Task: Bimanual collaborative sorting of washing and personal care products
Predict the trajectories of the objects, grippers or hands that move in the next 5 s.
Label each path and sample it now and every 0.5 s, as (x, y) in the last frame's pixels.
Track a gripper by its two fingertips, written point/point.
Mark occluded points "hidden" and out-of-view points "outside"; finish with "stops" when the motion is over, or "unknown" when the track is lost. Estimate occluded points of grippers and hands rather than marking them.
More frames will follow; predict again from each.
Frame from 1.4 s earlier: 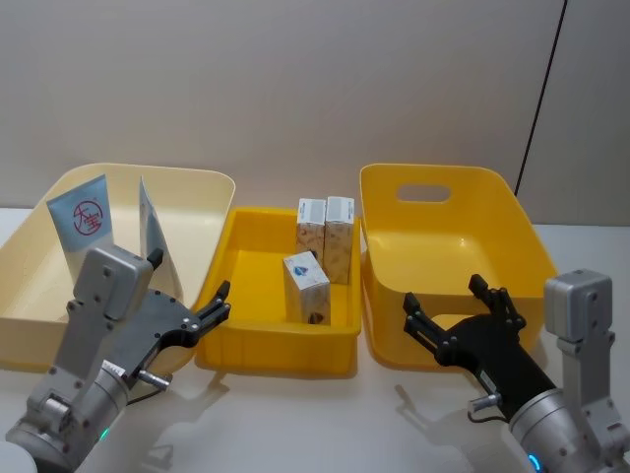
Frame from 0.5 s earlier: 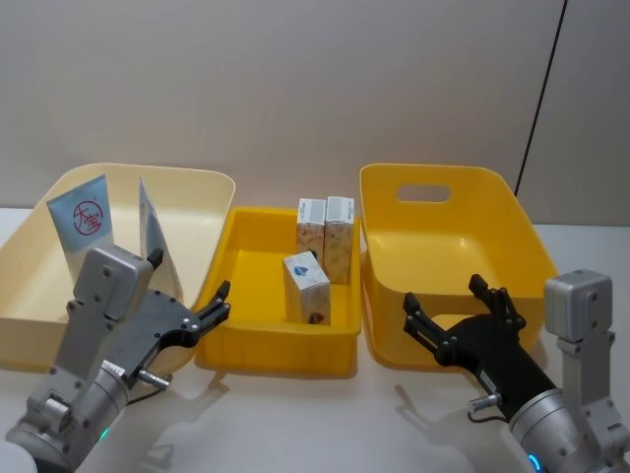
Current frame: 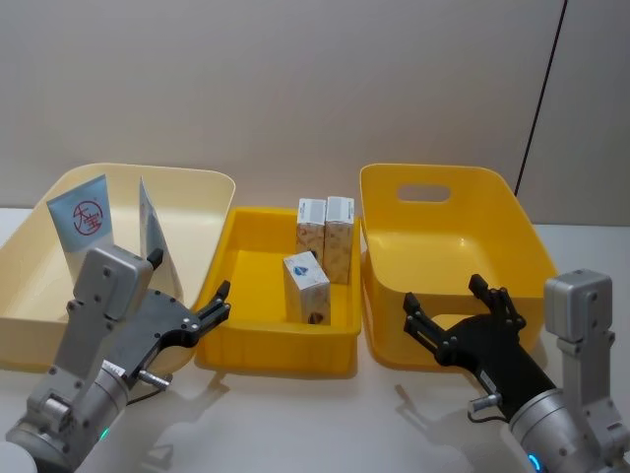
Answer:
robot's right gripper: (411, 300)/(475, 281) (410, 299)/(474, 280) (374, 259)/(443, 236) (327, 237)/(399, 212) (280, 271)/(349, 246) (274, 287)/(341, 264) (306, 277)/(373, 258) (292, 280)/(358, 262) (285, 275)/(350, 256) (274, 279)/(338, 258) (274, 289)/(336, 270)

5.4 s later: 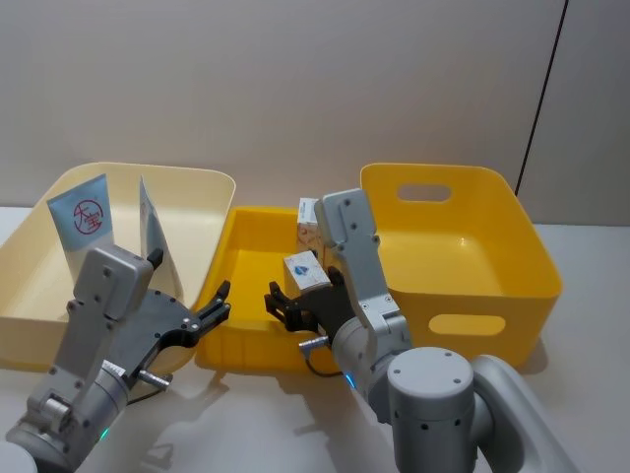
small carton with blue logo: (307, 291) (303, 290) (302, 290) (349, 231) (396, 171) (424, 157) (425, 209) (425, 261) (418, 279) (412, 280) (408, 280)
robot's left gripper: (160, 247)/(224, 280) (159, 247)/(224, 280) (159, 247)/(224, 280) (159, 247)/(224, 280) (159, 247)/(224, 280) (159, 247)/(224, 280) (160, 247)/(224, 280) (159, 247)/(224, 280) (158, 246)/(223, 279) (134, 210)/(201, 246) (124, 204)/(190, 236)
robot's right gripper: (276, 290)/(332, 273) (289, 287)/(318, 278) (289, 286)/(317, 277) (297, 230)/(327, 223) (360, 137)/(392, 133) (439, 113)/(473, 110) (434, 163)/(465, 159) (400, 193)/(452, 185) (388, 203)/(452, 193) stops

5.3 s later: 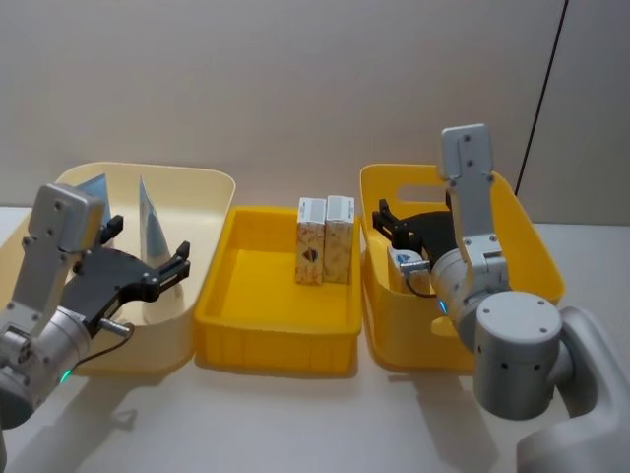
robot's left gripper: (119, 215)/(183, 241) (117, 224)/(178, 247) (127, 224)/(184, 245) (136, 221)/(187, 241) (150, 225)/(175, 235) stops

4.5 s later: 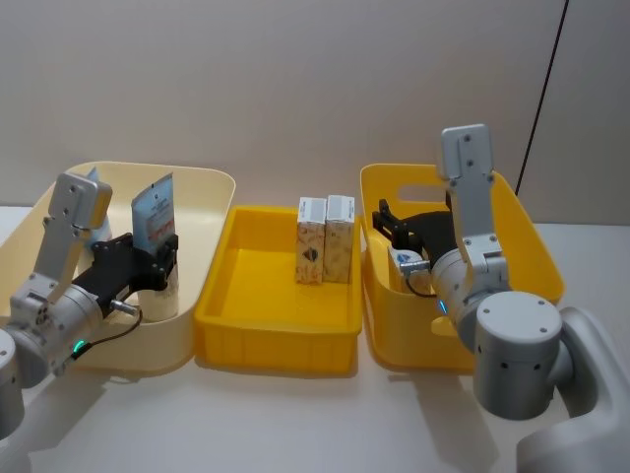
blue and white tube: (156, 250) (156, 250) (156, 250) (156, 250) (156, 250) (152, 243) (147, 230) (144, 186) (143, 135) (142, 153) (145, 161)
blue and white tube with red logo: (92, 240) (92, 240) (92, 240) (92, 240) (92, 240) (87, 236) (80, 230) (79, 213) (79, 194) (81, 225) (84, 249)
cream plastic bin: (106, 267) (106, 267) (106, 267) (106, 267) (106, 267) (106, 265) (105, 261) (104, 252) (101, 241) (102, 258) (102, 272)
robot's left gripper: (154, 227)/(171, 234) (154, 227)/(171, 234) (154, 227)/(171, 234) (154, 227)/(171, 234) (154, 227)/(171, 234) (154, 227)/(171, 234) (148, 210)/(164, 218) (135, 151)/(152, 160) (142, 113)/(159, 124) (146, 124)/(163, 135) (140, 147)/(157, 156)

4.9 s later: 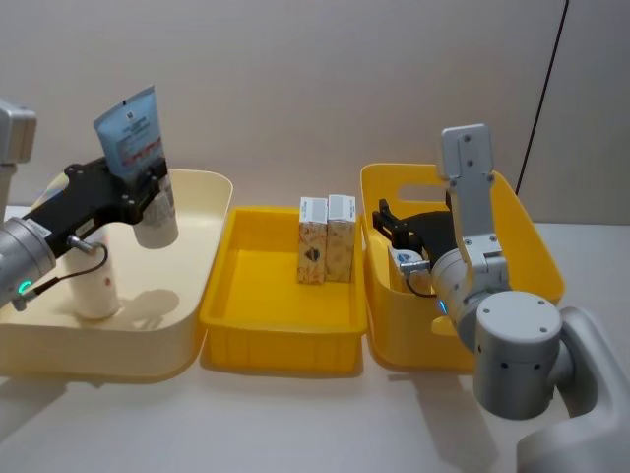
blue and white tube: (142, 168) (156, 134) (169, 101) (183, 68) (195, 81) (206, 95) (217, 107) (219, 114) (222, 118) (220, 120) (216, 120)
robot's left gripper: (142, 147)/(159, 156) (139, 118)/(156, 129) (162, 61)/(178, 74) (191, 46)/(205, 59) (209, 66)/(221, 78) (219, 77)/(231, 89) (225, 89)/(237, 101) (229, 96)/(241, 108) (232, 100)/(243, 111) (230, 103)/(242, 115) (227, 105)/(238, 116)
robot's right gripper: (386, 207)/(449, 196) (386, 207)/(449, 196) (377, 204)/(440, 191) (347, 184)/(411, 167) (324, 172)/(388, 152) (293, 210)/(353, 181) (238, 235)/(292, 196) (232, 219)/(287, 181) (232, 206)/(288, 177) (210, 196)/(266, 170) (193, 182)/(250, 156)

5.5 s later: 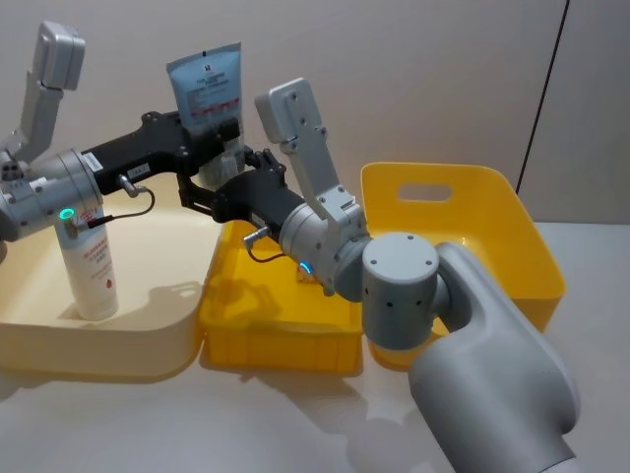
blue and white tube: (214, 120) (212, 120) (211, 119) (211, 119) (210, 119) (212, 118) (209, 115) (243, 104) (336, 111) (422, 101) (462, 91)
robot's left gripper: (223, 106)/(235, 117) (221, 106)/(233, 117) (220, 105)/(232, 116) (220, 105)/(232, 116) (220, 105)/(232, 116) (219, 104)/(234, 117) (212, 96)/(244, 126) stops
robot's right gripper: (185, 181)/(242, 152) (192, 176)/(249, 148) (199, 172)/(244, 150) (203, 169)/(242, 151) (205, 168)/(241, 151) (206, 168)/(241, 151) (204, 167)/(240, 150) (228, 147)/(265, 128) (334, 158)/(370, 139) (425, 143)/(464, 129) (446, 136)/(490, 127)

